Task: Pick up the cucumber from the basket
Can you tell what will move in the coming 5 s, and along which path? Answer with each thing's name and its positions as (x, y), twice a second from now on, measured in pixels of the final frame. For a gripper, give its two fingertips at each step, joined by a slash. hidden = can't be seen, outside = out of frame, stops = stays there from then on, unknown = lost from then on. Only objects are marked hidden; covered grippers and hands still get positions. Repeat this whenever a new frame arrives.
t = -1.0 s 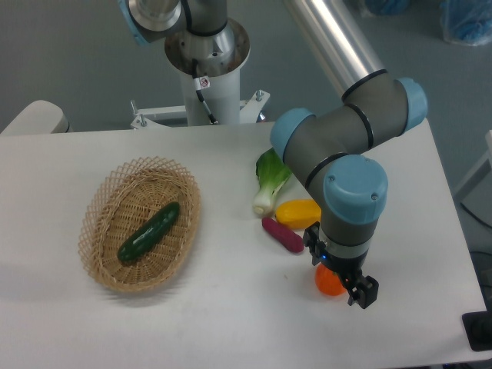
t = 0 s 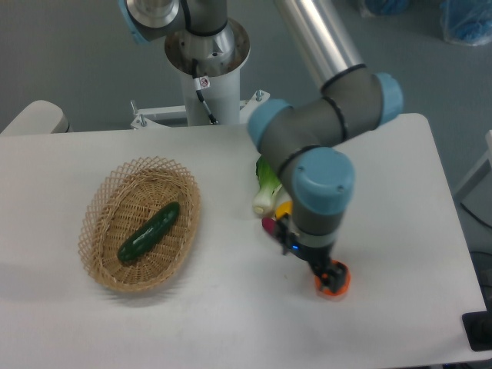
green cucumber: (149, 232) (149, 232) (149, 232) (149, 232) (149, 232) (151, 235) (152, 239) (180, 252) (229, 271) (272, 281) (307, 283)
gripper: (325, 287)/(290, 254) (246, 259)/(216, 228) (201, 249)/(173, 221) (173, 248)/(144, 222) (165, 249)/(137, 224) (156, 244)/(144, 234) (149, 242)/(147, 241) (163, 254)/(161, 253) (220, 278)/(217, 277) (271, 283)/(269, 281) (317, 290)/(314, 288)

